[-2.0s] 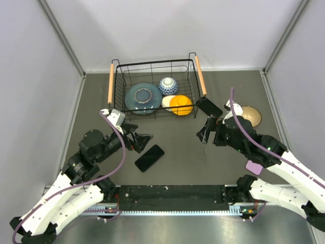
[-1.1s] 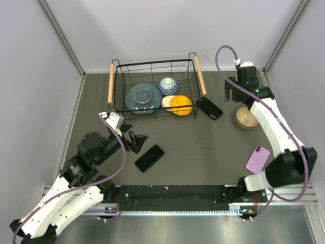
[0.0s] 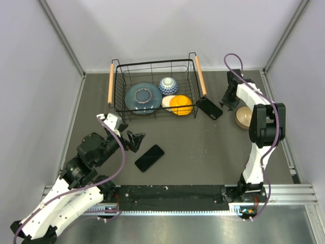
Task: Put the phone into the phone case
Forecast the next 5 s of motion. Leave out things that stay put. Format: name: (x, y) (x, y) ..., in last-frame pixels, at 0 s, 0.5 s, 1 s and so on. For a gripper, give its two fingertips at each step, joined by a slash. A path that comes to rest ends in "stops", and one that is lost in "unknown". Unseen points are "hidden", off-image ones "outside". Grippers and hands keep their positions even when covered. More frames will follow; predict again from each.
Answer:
black phone case: (209, 108) (209, 108) (209, 108) (209, 108) (209, 110) (208, 120) (206, 129) (201, 141) (196, 151) (192, 154) (191, 155)
robot's left gripper: (128, 125)/(144, 133) (126, 124)/(143, 132) (125, 124)/(142, 131) (125, 124)/(141, 131) (124, 124)/(141, 131) (124, 124)/(141, 131) (124, 124)/(141, 131) (123, 124)/(140, 132) (124, 125)/(141, 132) (140, 130)/(153, 140) (146, 133)/(159, 145)
robot's right gripper: (223, 107)/(227, 110) (221, 110)/(226, 114) (220, 111)/(224, 114) (219, 115)/(222, 117) (221, 115)/(221, 115) (238, 97)/(238, 97) (249, 106)/(249, 106) (205, 127)/(205, 127) (197, 135)/(197, 135) (193, 139)/(193, 139) (192, 137)/(194, 132)

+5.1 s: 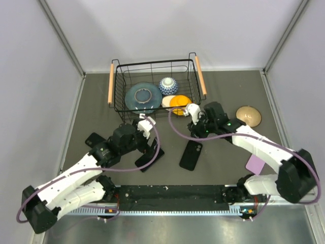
black phone: (149, 158) (149, 158) (149, 158) (149, 158) (149, 158) (149, 157) (149, 157) (149, 157) (153, 158) (159, 160) (163, 159)
robot's left gripper: (147, 133)/(159, 145) (147, 137)/(159, 150) (148, 150)/(159, 162) (149, 150)/(159, 162) (148, 149)/(159, 161) (146, 146)/(157, 158) (145, 145)/(157, 156) (147, 149)/(157, 159) (150, 150)/(159, 158) (158, 153)/(167, 160) (163, 154)/(172, 159)
robot's right gripper: (191, 135)/(195, 129) (200, 127)/(215, 119) (211, 125)/(228, 122) (213, 125)/(231, 123) (211, 127)/(228, 126) (209, 128)/(226, 127) (209, 129)/(226, 127) (209, 129)/(226, 128) (206, 132)/(220, 133) (192, 145)/(198, 149) (177, 145)/(182, 148)

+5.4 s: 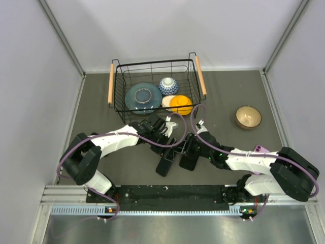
black phone: (167, 159) (173, 160) (184, 154) (193, 149) (192, 151) (191, 151) (188, 152) (185, 153) (182, 155) (182, 157) (183, 158)
black phone case: (191, 155) (191, 155) (191, 155) (191, 155) (191, 155) (191, 155) (190, 154) (189, 152) (185, 154) (182, 157) (183, 158)
robot's left gripper: (164, 154)/(173, 160) (164, 150)/(175, 158) (163, 148)/(173, 154) (165, 152)/(175, 157) (171, 158)/(179, 162) (176, 164)/(182, 167) (178, 169)/(178, 169) (177, 168)/(177, 168) (168, 154)/(171, 154) (166, 153)/(169, 153) (166, 153)/(170, 153)
robot's right gripper: (173, 149)/(176, 151) (179, 150)/(179, 150) (205, 135)/(205, 135) (201, 140)/(201, 140) (200, 141)/(200, 141) (200, 142)/(200, 142) (198, 143)/(198, 143) (197, 142)/(197, 142) (192, 140)/(192, 140) (187, 146)/(187, 146) (187, 147)/(188, 147)

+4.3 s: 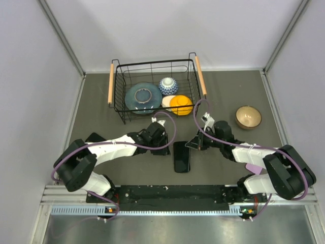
black phone: (181, 157) (182, 158) (184, 159) (184, 159) (184, 159) (184, 159) (183, 158) (182, 158) (180, 157) (179, 153) (179, 148)
black phone case: (182, 157) (183, 158) (184, 159) (184, 159) (184, 159) (184, 159) (183, 158) (182, 158) (180, 157) (179, 153) (179, 148)
robot's left gripper: (166, 153)/(170, 153) (165, 153)/(169, 153) (167, 152)/(171, 152) (170, 154)/(176, 154) (173, 156)/(179, 156) (176, 157)/(178, 157) (175, 157)/(176, 157) (175, 158)/(176, 157) (174, 158)/(176, 158) (168, 155)/(176, 155) (169, 148)/(175, 150)
robot's right gripper: (187, 145)/(187, 145) (186, 146)/(187, 146) (187, 148)/(194, 147) (191, 156)/(198, 157) (187, 157)/(195, 158) (184, 155)/(191, 157) (184, 154)/(189, 155) (187, 156)/(187, 156) (185, 155)/(185, 155) (184, 154)/(184, 154) (186, 146)/(186, 146)

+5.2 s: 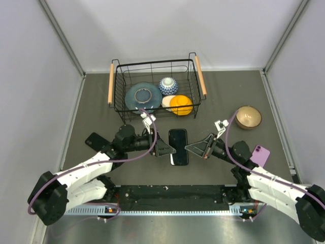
black phone: (178, 147) (178, 150) (178, 154) (177, 157) (178, 161) (179, 164) (179, 162) (177, 160) stops
black phone case: (178, 147) (178, 150) (178, 154) (177, 157) (178, 161) (179, 164) (179, 162) (177, 160) stops
robot's left gripper: (171, 148)/(176, 150) (176, 150)/(176, 150) (176, 156)/(176, 156) (176, 158)/(176, 158) (175, 156)/(176, 158) (176, 152)/(176, 153) (175, 150)/(175, 150) (170, 149)/(174, 152) (173, 153)/(173, 153) stops
robot's right gripper: (185, 146)/(185, 146) (184, 148)/(184, 147) (185, 138)/(187, 134) (181, 142)/(181, 141) (181, 144)/(182, 144) (183, 150)/(183, 150) (183, 148)/(183, 148) (182, 144)/(182, 144) (182, 144)/(183, 143) (184, 144)/(184, 144) (183, 148)/(185, 146)

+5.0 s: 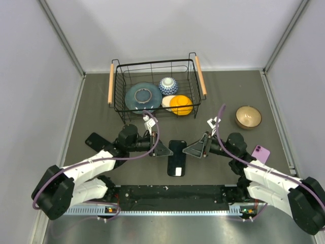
black phone: (177, 158) (177, 156) (179, 152) stops
black phone case: (177, 158) (177, 156) (179, 152) stops
robot's left gripper: (172, 152)/(173, 152) (172, 150)/(172, 150) (159, 143)/(170, 143) (146, 142)/(159, 142) (144, 143)/(158, 143) (136, 143)/(151, 142) (131, 145)/(146, 142) (128, 146)/(143, 141) (127, 146)/(142, 142) (123, 147)/(138, 140) (107, 146)/(121, 135)
robot's right gripper: (183, 150)/(185, 148) (182, 151)/(182, 151) (184, 146)/(184, 146) (183, 146)/(184, 146) (188, 146)/(191, 146) (187, 157)/(187, 157) (187, 162)/(187, 162) (186, 162)/(186, 162) (188, 159)/(188, 159) (189, 160)/(189, 160) (190, 161)/(192, 161)

